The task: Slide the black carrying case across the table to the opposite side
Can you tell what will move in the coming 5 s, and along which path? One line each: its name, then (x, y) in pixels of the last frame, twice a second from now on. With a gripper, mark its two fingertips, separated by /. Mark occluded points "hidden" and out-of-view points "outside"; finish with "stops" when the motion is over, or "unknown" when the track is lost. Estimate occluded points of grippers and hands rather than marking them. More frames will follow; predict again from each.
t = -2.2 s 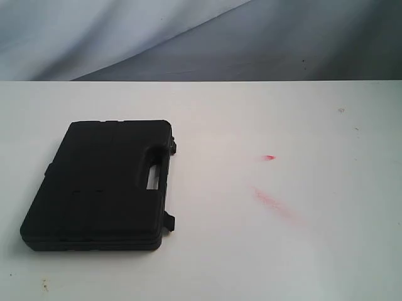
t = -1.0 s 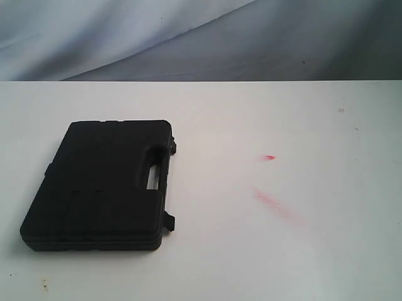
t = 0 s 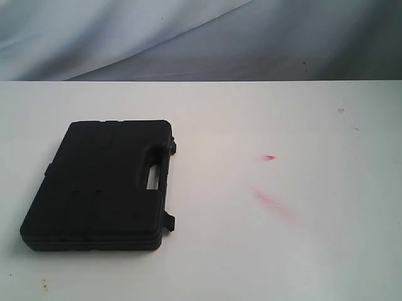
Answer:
robot's left gripper: outside outside (33, 149)/(33, 149) (60, 151)/(60, 151) (74, 163)/(74, 163) (129, 159)/(129, 159) (160, 152)/(160, 152) (167, 165)/(168, 165) (163, 158)/(179, 159) (162, 160)/(179, 161) (160, 173)/(176, 174)

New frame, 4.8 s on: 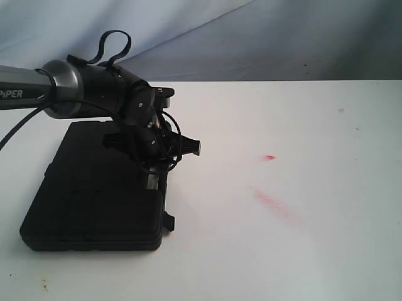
black carrying case: (100, 187) (97, 187) (98, 187) (116, 186) (148, 181) (169, 178) (170, 177) (169, 177) (167, 177) stops
robot's left gripper: (158, 165)/(174, 166) (161, 177)/(177, 178) (169, 181)/(177, 181) (182, 180)/(190, 180) (222, 175)/(230, 175) (229, 170)/(236, 169) (227, 170)/(239, 168) (227, 170)/(252, 165) (221, 170)/(248, 167) (212, 152)/(240, 150) (224, 139)/(225, 139)

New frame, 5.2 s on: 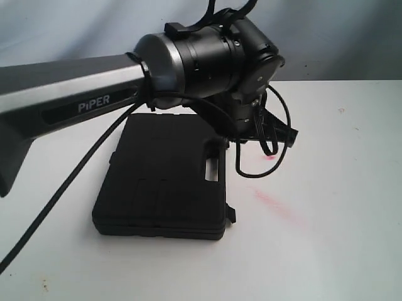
robot's left gripper: (239, 139)/(239, 139) (262, 155)/(262, 155) (233, 171)/(233, 171) (208, 195)/(208, 195) (167, 198)/(167, 198) (88, 190)/(88, 190) (14, 210)/(14, 210) outside outside outside outside

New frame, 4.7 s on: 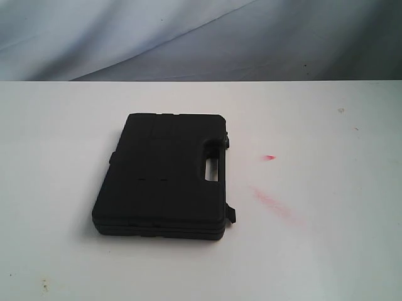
robot's right gripper: outside outside outside outside outside outside outside (384, 80)/(384, 80) (293, 100)/(293, 100) (233, 104)/(233, 104) (225, 125)/(225, 125)

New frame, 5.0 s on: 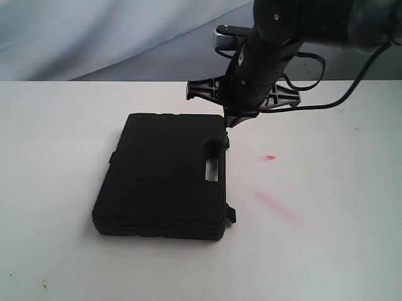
black carrying case: (166, 177) (166, 177) (166, 177) (166, 177) (166, 177) (166, 177) (166, 179) (183, 182) (210, 183) (239, 178) (260, 173)
robot's right gripper: (225, 125)/(225, 125) (217, 148)/(217, 148) (209, 149)/(220, 150) (211, 145)/(225, 146) (212, 163)/(226, 163) (211, 168)/(224, 169) (213, 168)/(221, 168) (223, 169)/(231, 170) (258, 172)/(267, 173) (282, 168)/(290, 169) (304, 164)/(312, 165)

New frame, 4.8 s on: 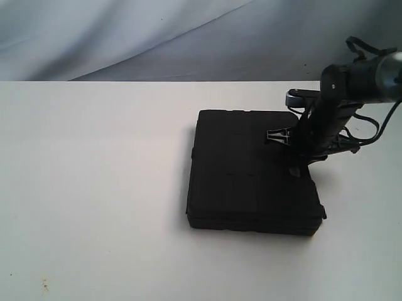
black carrying case: (252, 174) (269, 172) (289, 170) (306, 168) (308, 168) (310, 169) (313, 164) (314, 167) stops
robot's right gripper: (295, 165)/(303, 166) (310, 164)/(319, 164) (330, 162)/(338, 161) (347, 161)/(355, 160) (346, 161)/(358, 160) (349, 160)/(367, 159) (355, 143)/(374, 143) (356, 128)/(385, 128) (375, 123)/(375, 123) outside outside

